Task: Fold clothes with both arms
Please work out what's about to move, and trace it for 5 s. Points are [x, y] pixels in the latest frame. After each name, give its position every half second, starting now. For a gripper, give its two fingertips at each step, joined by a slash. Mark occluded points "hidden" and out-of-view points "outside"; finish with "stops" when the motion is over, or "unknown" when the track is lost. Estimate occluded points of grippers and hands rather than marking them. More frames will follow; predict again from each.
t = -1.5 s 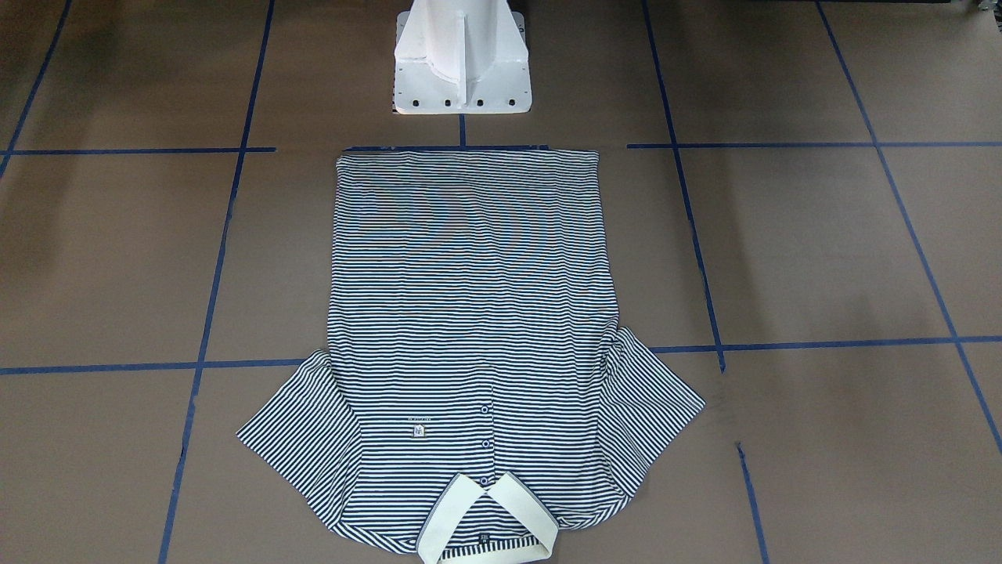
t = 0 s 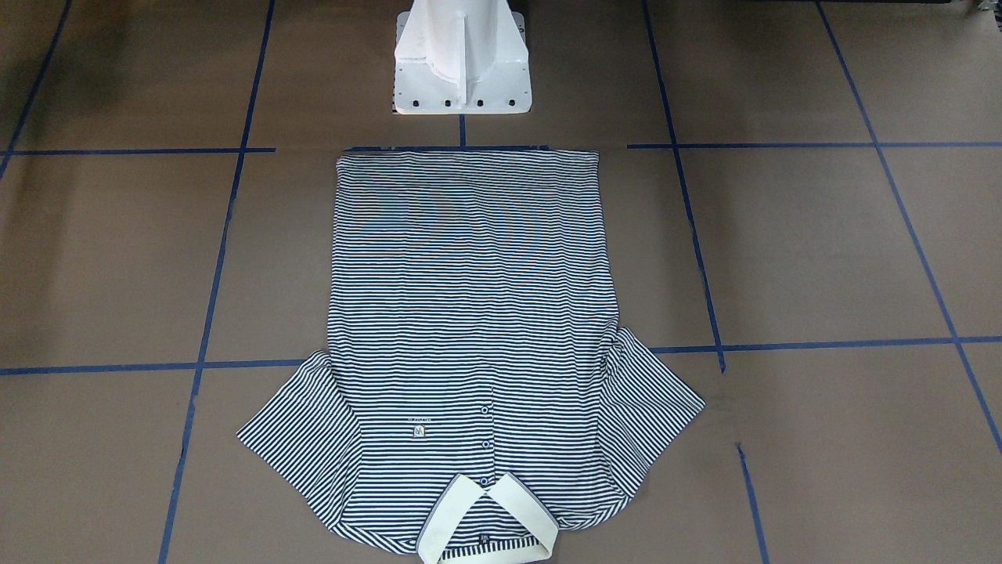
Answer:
robot's right gripper: outside outside [52, 367]/outside [213, 404]/[172, 401] [244, 418]/[210, 415] [249, 429]/[217, 425] [255, 427]/[224, 424] [263, 431]/[232, 428] [263, 432]/[232, 429] [254, 433]/[239, 431] [256, 436]/[256, 436]

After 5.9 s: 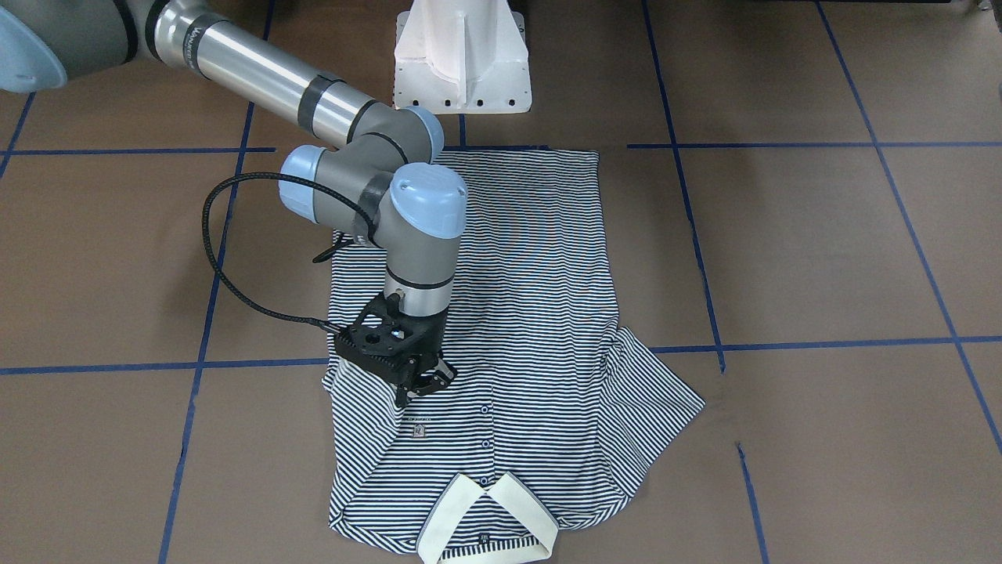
robot's left gripper: outside outside outside/[991, 297] [895, 354]/[826, 321] [778, 394]/[741, 388] [737, 413]/[703, 411] [719, 411]/[687, 409] [711, 409]/[682, 407] [706, 409]/[683, 407] [681, 405]/[680, 405] [599, 382]/[598, 382]
robot's right gripper: [401, 403]/[401, 403] [428, 398]/[422, 395] [432, 412]/[379, 397] [285, 399]/[209, 397] [118, 377]/[40, 391] [86, 366]/[10, 383] stops

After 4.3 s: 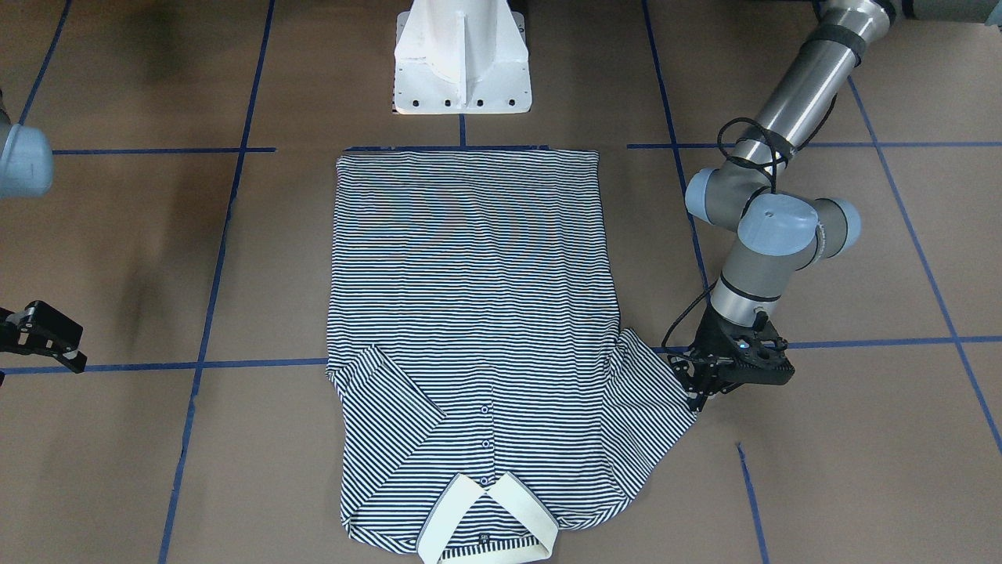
robot's left gripper: [692, 409]/[691, 408] [649, 395]/[648, 395] [550, 386]/[549, 387] [552, 395]/[536, 395] [581, 348]/[521, 338] [587, 254]/[530, 236] [581, 194]/[530, 183] [601, 171]/[563, 169] [610, 165]/[575, 164] [603, 160]/[574, 159] [601, 159]/[574, 159]
robot's right gripper: [81, 367]/[6, 383] [81, 368]/[5, 383] [81, 369]/[5, 385] [92, 369]/[16, 384] [181, 327]/[115, 331] [285, 212]/[231, 209] [333, 149]/[288, 144] [342, 138]/[299, 134] stops

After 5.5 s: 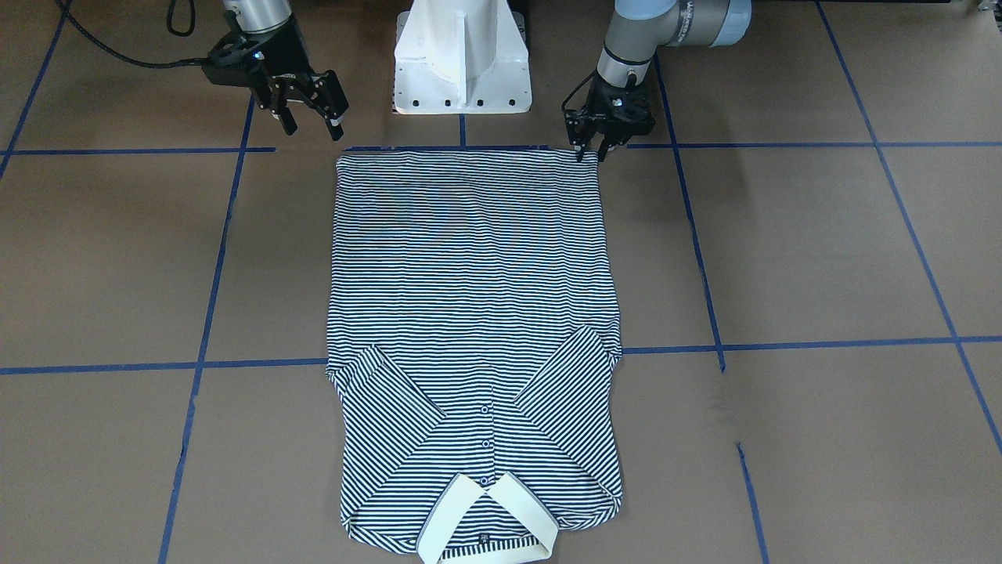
striped polo shirt: [474, 352] [474, 352] [474, 352] [474, 352] [474, 352] [474, 352] [474, 352] [474, 352] [474, 352] [473, 325] [469, 260]
robot's left gripper: [598, 160]/[577, 160] [587, 159]/[584, 159] [580, 158]/[579, 158] [576, 162]/[576, 162] [575, 164]/[574, 164] [574, 162]/[574, 162] [574, 161]/[573, 161] [575, 162]/[574, 161] [575, 161]/[574, 161] [579, 138]/[579, 137] [589, 30]/[589, 30]
robot's right gripper: [338, 139]/[295, 134] [339, 138]/[297, 133] [338, 140]/[305, 133] [343, 150]/[316, 143] [343, 158]/[318, 152] [354, 166]/[330, 161] [353, 166]/[330, 161] [352, 166]/[334, 162] [343, 166]/[342, 166] [340, 149]/[340, 149] [317, 44]/[316, 44]

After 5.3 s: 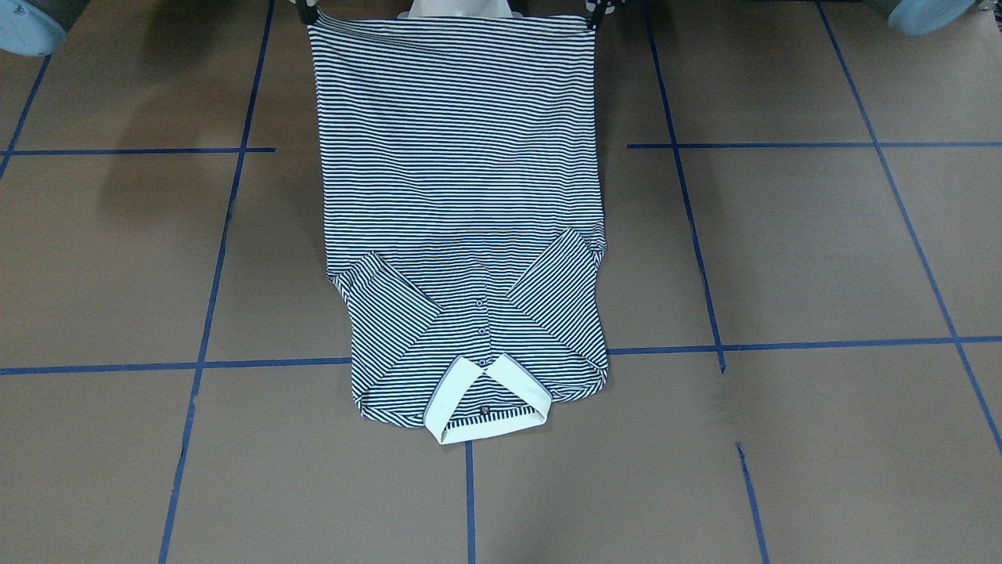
striped polo shirt: [467, 219] [469, 257] [475, 288] [481, 318] [480, 328] [477, 330] [476, 331] [476, 331] [476, 331] [478, 331] [494, 332]
robot's left gripper: [591, 28]/[591, 28] [627, 123]/[626, 123] [644, 248]/[643, 248] [641, 365]/[641, 365] [650, 399]/[648, 398] [679, 374]/[632, 366] [678, 306]/[620, 292] [638, 267]/[603, 261] [613, 252]/[588, 249] [605, 248]/[587, 245] [606, 244]/[605, 244]
robot's right gripper: [312, 23]/[311, 23] [288, 97]/[288, 97] [308, 239]/[308, 239] [323, 353]/[322, 353] [319, 390]/[317, 389] [318, 407]/[278, 397] [285, 413]/[215, 412] [279, 410]/[210, 410] [277, 406]/[207, 407] stops

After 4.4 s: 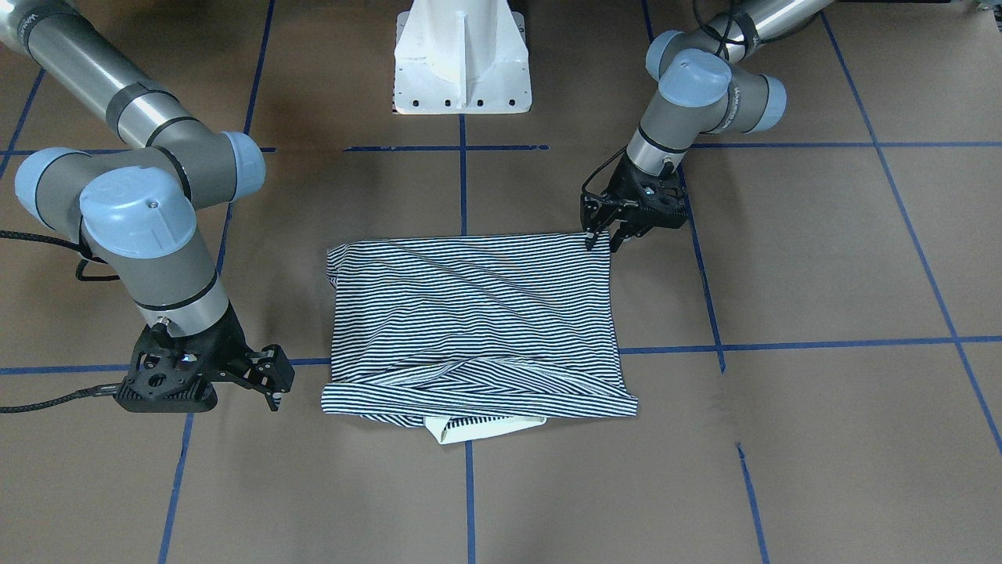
striped polo shirt: [476, 331] [492, 332] [508, 334] [543, 363] [580, 395] [596, 409] stops
robot's left gripper: [607, 248]/[586, 245] [602, 245]/[602, 245] [660, 277]/[659, 277] [710, 401]/[709, 401] [758, 491]/[756, 491] [789, 486]/[729, 473] [794, 470]/[723, 453] stops
robot's right gripper: [274, 403]/[204, 404] [272, 402]/[203, 402] [271, 403]/[202, 401] [274, 402]/[207, 398] [287, 395]/[221, 389] [365, 379]/[308, 367] [470, 394]/[426, 377] [492, 407]/[449, 389] [491, 406]/[454, 390] [484, 407]/[458, 395] [472, 403]/[468, 401]

